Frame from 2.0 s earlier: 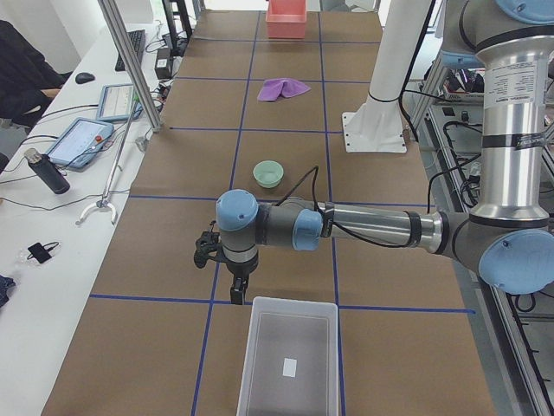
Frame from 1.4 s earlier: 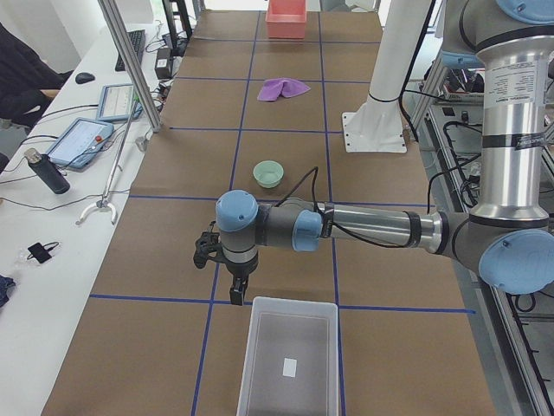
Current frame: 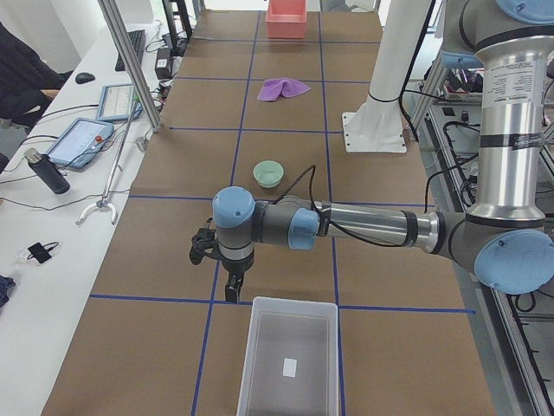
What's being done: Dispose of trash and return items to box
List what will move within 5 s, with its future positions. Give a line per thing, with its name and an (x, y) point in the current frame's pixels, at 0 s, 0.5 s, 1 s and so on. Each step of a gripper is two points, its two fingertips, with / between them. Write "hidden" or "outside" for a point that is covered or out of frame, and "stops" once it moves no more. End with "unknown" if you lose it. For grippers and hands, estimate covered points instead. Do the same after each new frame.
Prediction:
yellow cup: hidden hidden hidden hidden (266, 223) (266, 223) (266, 223) (262, 230) (256, 240) (260, 266) (273, 306)
robot's left gripper: (236, 299)/(244, 269) (236, 298)/(244, 268) (231, 274)/(235, 245) (248, 243)/(247, 217) (266, 238)/(266, 215) (268, 238)/(268, 218) (268, 228)/(268, 226) (266, 215)/(266, 215) (257, 233)/(257, 233) (251, 272)/(251, 271) (267, 318)/(268, 317)
robot's right gripper: (264, 0)/outside (264, 0)/outside (264, 0)/outside outside outside outside outside (262, 1)/outside (264, 18)/(266, 12) (265, 34)/(267, 27) (269, 48)/(271, 41)

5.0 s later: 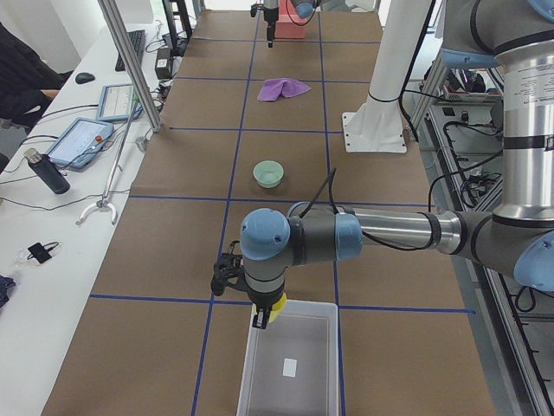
yellow cup: (273, 306) (282, 311) (291, 315) (296, 321) (295, 328) stops
purple cloth: (282, 88) (282, 88) (282, 88) (282, 88) (282, 88) (282, 88) (282, 88) (277, 74) (271, 56) (265, 38) (264, 26)
robot's left gripper: (265, 316)/(265, 315) (283, 333)/(283, 332) (290, 330)/(290, 329) (293, 331)/(294, 323) (284, 337)/(291, 309) (280, 336)/(288, 305) (278, 332)/(286, 301) (258, 288)/(264, 258) (245, 235)/(245, 209) (260, 203)/(257, 182) (270, 193)/(266, 174)
robot's right gripper: (269, 48)/(271, 40) (271, 52)/(273, 44) (273, 57)/(274, 49) (274, 61)/(275, 52) (278, 71)/(278, 63) (285, 83)/(283, 74) (285, 88)/(284, 83) (280, 82)/(280, 82) (270, 60)/(270, 60) (266, 29)/(266, 29) (265, 6)/(265, 5)

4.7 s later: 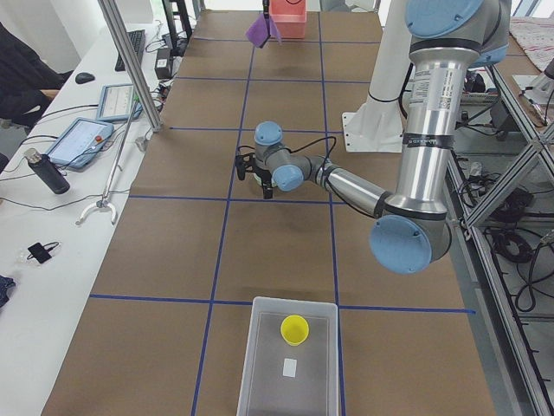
pale green bowl: (268, 174) (269, 171) (270, 168) (271, 164) (260, 176) (247, 191) (234, 208) (236, 276) (242, 323) hidden hidden
purple cloth: (262, 31) (266, 23) (269, 15) (272, 6) (276, 7) (279, 8) (283, 10) (287, 18) stops
robot's left gripper: (265, 198)/(262, 178) (271, 192)/(268, 174) (270, 187)/(269, 180) (274, 176)/(274, 175) (263, 160)/(263, 159) (241, 180)/(241, 179) (233, 225)/(233, 224) (230, 295)/(230, 294) (250, 354)/(250, 353) (273, 385)/(273, 384) (290, 397)/(290, 396)
robot's right gripper: (265, 19)/(265, 19) outside outside outside outside outside outside outside outside outside (271, 1)/outside

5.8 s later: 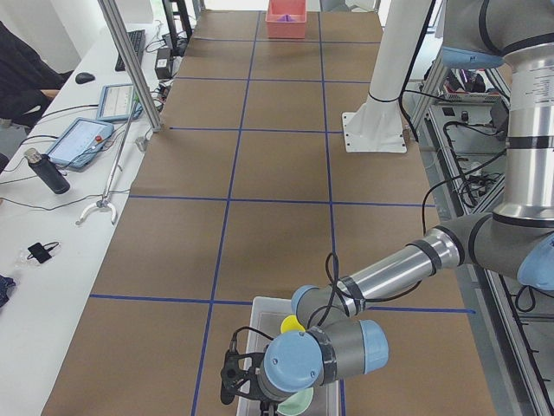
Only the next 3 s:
robot's left gripper: (262, 413)/(264, 368) (228, 340)/(234, 300) (223, 297)/(229, 263) (227, 289)/(232, 258) (236, 306)/(240, 274) stops
robot's right gripper: outside outside (281, 2)/outside stops

